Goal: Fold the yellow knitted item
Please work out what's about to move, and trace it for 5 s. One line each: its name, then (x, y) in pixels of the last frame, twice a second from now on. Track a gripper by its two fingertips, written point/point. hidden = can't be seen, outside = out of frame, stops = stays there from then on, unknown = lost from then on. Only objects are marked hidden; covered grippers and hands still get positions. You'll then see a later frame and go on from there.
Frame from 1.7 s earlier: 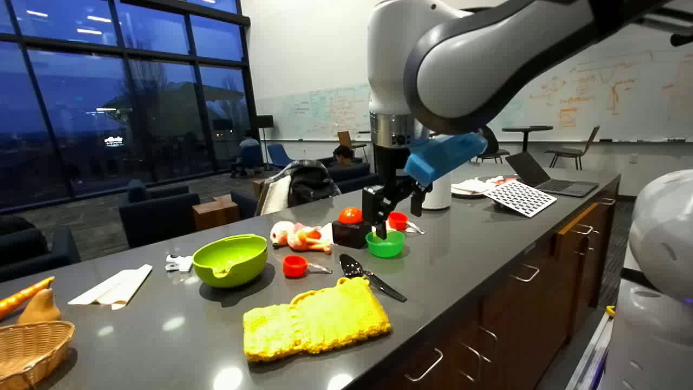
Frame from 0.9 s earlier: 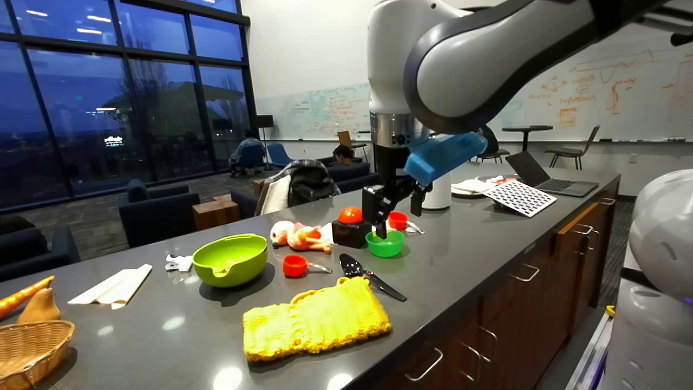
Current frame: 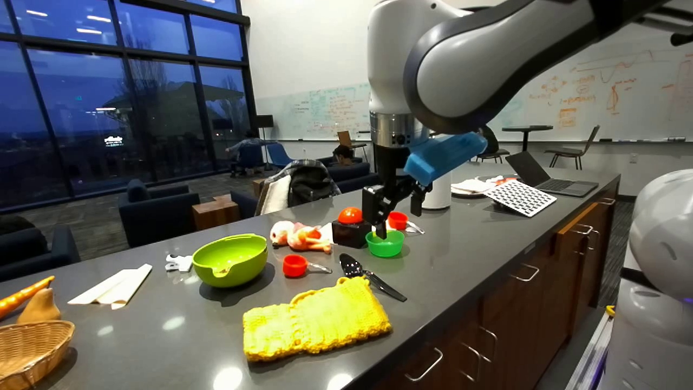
yellow knitted item: (317, 322) (317, 322) (317, 322) (317, 322) (317, 322) (316, 323) (314, 323) (312, 324) (299, 324) (283, 323) (267, 323)
gripper: (413, 216)/(382, 237) (413, 217)/(382, 238) (397, 240)/(366, 262) (379, 269)/(345, 287) (375, 289)/(341, 307) (374, 303)/(341, 322) (358, 311)/(339, 323) (343, 318)/(340, 320) (312, 281)/(310, 283) (271, 271)/(268, 273) (248, 297)/(245, 299)

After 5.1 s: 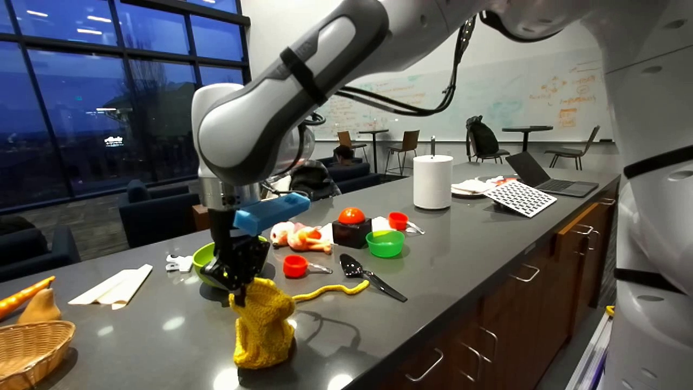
yellow knitted item: (265, 323) (259, 333) (254, 341) (252, 341) (248, 340) (241, 344) (234, 348) (230, 351) (230, 352) (229, 353) (222, 355)
gripper: (245, 301)/(242, 303) (234, 339)/(230, 341) (231, 356)/(227, 359) (231, 347)/(210, 363) (235, 312)/(201, 340) (238, 290)/(205, 317) (249, 299)/(216, 327) (241, 320)/(206, 354) (227, 354)/outside (215, 371)/outside (197, 384)/outside

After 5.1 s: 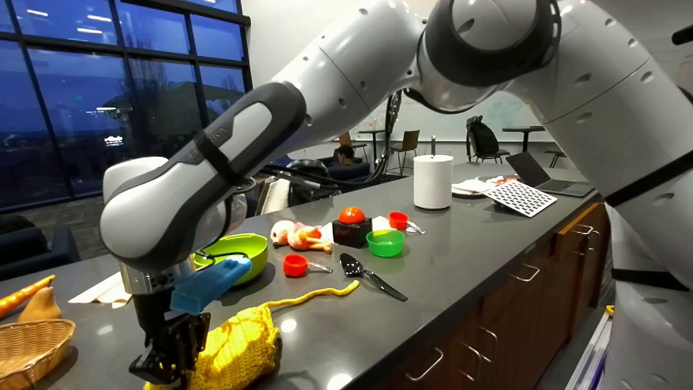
yellow knitted item: (220, 355) (219, 347) (232, 334) (251, 328) (270, 344) (272, 349) (275, 348) (276, 348) (276, 349) (276, 349) (269, 348)
gripper: (192, 386)/outside (185, 354)/(181, 358) (210, 303)/(206, 306) (262, 309)/(258, 311) (301, 344)/(297, 346) (315, 351)/(300, 360) (319, 324)/(289, 349) (302, 304)/(273, 329) (286, 316)/(276, 324) (269, 330)/(269, 330) (255, 339)/(255, 340)

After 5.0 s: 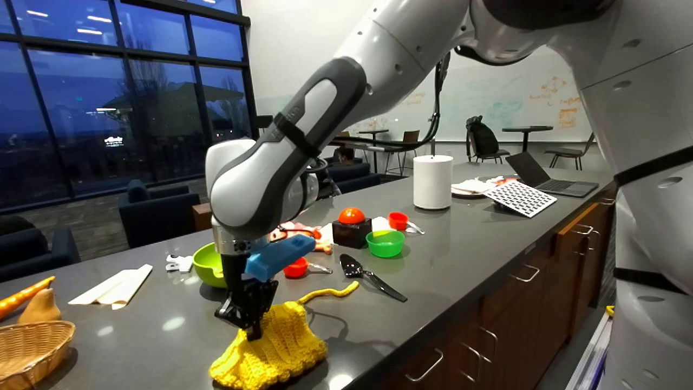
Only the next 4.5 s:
gripper: (255, 339)/(255, 340) (232, 335)/(232, 335) (208, 330)/(208, 330) (214, 316)/(202, 326) (234, 281)/(202, 306) (267, 234)/(226, 256) (317, 219)/(280, 238) (343, 229)/(313, 246) (390, 223)/(370, 233) (441, 187)/(420, 193)

